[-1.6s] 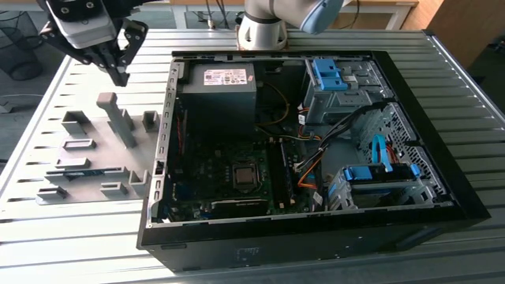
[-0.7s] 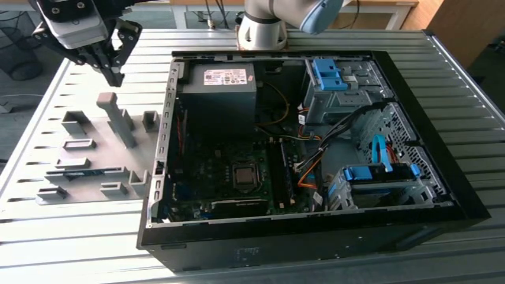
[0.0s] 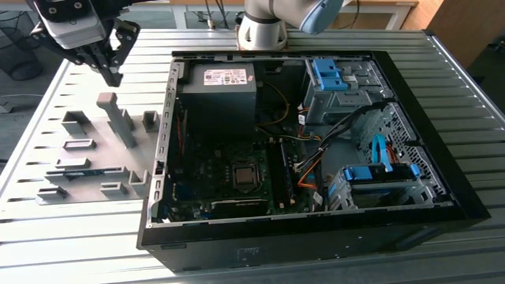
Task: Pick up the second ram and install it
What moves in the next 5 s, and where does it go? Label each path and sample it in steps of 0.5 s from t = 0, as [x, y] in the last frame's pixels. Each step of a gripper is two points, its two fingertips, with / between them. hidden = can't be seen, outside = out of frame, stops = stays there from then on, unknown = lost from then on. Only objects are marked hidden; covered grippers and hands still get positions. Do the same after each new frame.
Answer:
gripper: [117, 86]/[117, 86] [114, 86]/[114, 86] [111, 87]/[111, 87] [108, 87]/[108, 87] [108, 87]/[107, 87] [107, 87]/[107, 87] [107, 87]/[107, 87] [105, 87]/[104, 87] [100, 87]/[99, 87] [94, 91]/[94, 91] [87, 98]/[87, 98]

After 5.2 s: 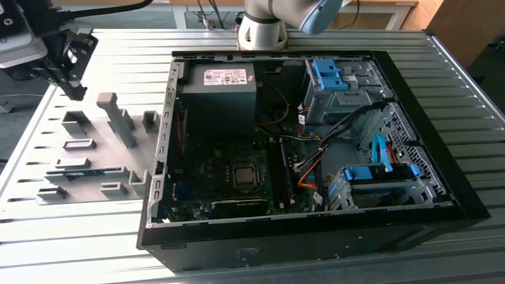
gripper: [82, 99]/[82, 99] [68, 101]/[68, 101] [59, 105]/[59, 105] [58, 105]/[58, 105] [57, 105]/[57, 105] stops

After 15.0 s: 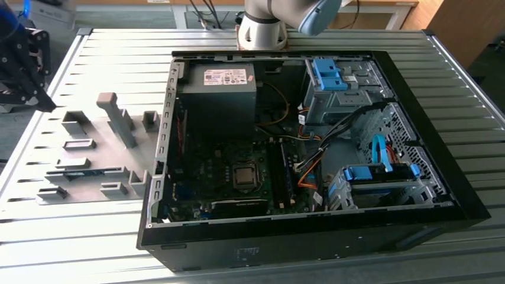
gripper: [49, 112]/[49, 112] [50, 114]/[49, 114] [49, 117]/[49, 117] [50, 120]/[46, 126] [54, 119]/[45, 135] [55, 123]/[47, 140] [56, 126]/[48, 143] stops

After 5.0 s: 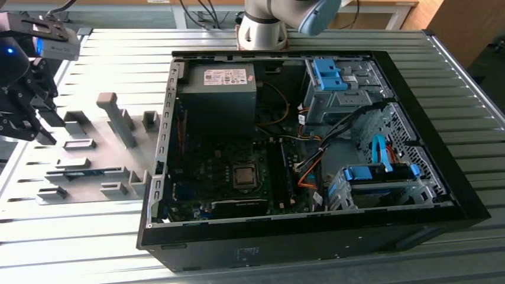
gripper: [59, 128]/[51, 145] [59, 132]/[51, 148] [62, 135]/[54, 152] [64, 138]/[57, 155] [67, 142]/[60, 158] [69, 143]/[62, 159] [69, 144]/[62, 159] [71, 146]/[64, 162] [72, 149]/[65, 165] [72, 150]/[65, 166] [74, 153]/[67, 168]

